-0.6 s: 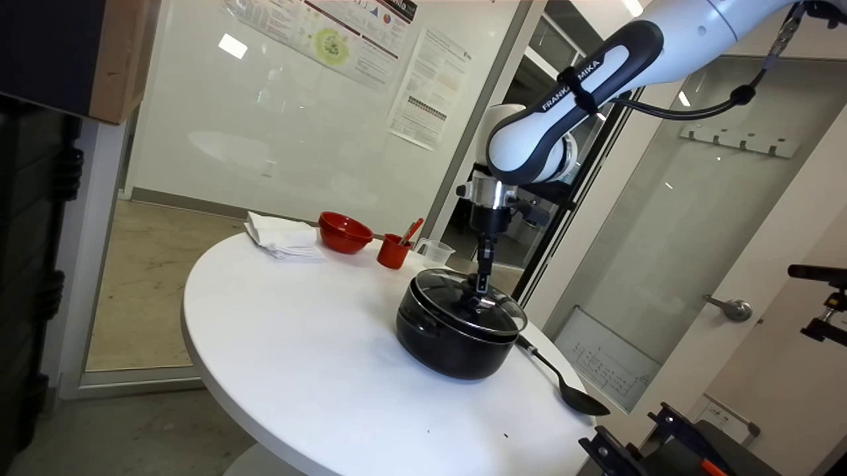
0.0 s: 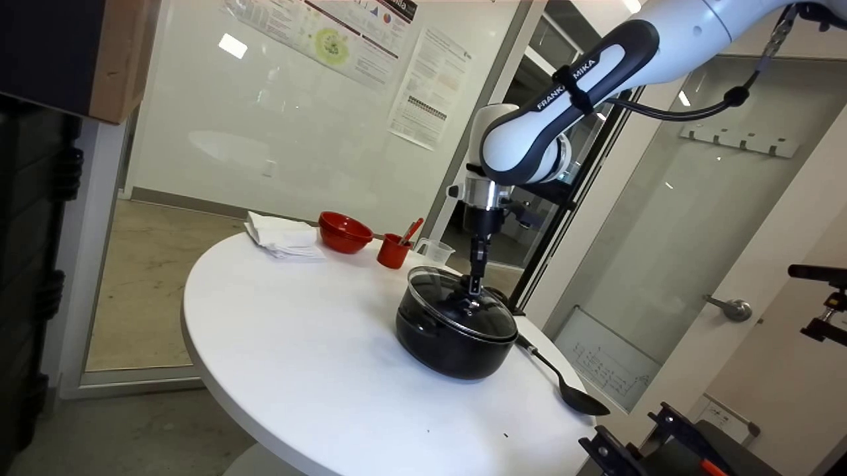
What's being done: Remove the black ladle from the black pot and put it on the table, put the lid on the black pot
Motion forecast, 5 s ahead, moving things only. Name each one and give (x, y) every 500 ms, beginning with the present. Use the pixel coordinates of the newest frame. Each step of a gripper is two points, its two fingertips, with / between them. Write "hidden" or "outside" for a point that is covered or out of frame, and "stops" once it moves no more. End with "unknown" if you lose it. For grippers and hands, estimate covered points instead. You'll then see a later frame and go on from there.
gripper: (474, 286)/(474, 294) (472, 287)/(472, 295) (481, 292)/(482, 301) (487, 286)/(487, 291) (487, 281)/(487, 284) (483, 277)/(485, 288) (475, 285)/(478, 299) (474, 290)/(475, 298) (474, 289)/(475, 297) stops

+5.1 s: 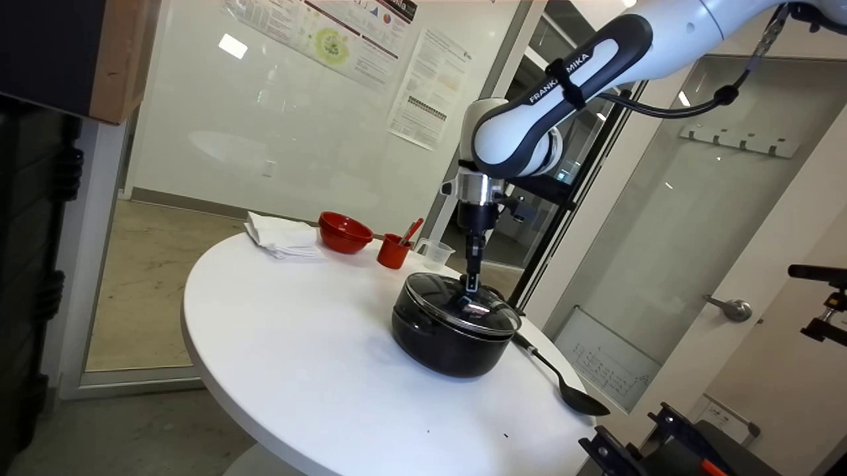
gripper: (471, 283)/(471, 291) (472, 283)/(472, 292) (470, 282)/(470, 292) (464, 273)/(464, 291) (456, 262)/(455, 281) (467, 260)/(468, 278) (481, 271)/(482, 289) (475, 281)/(476, 299) (470, 284)/(471, 296) stops

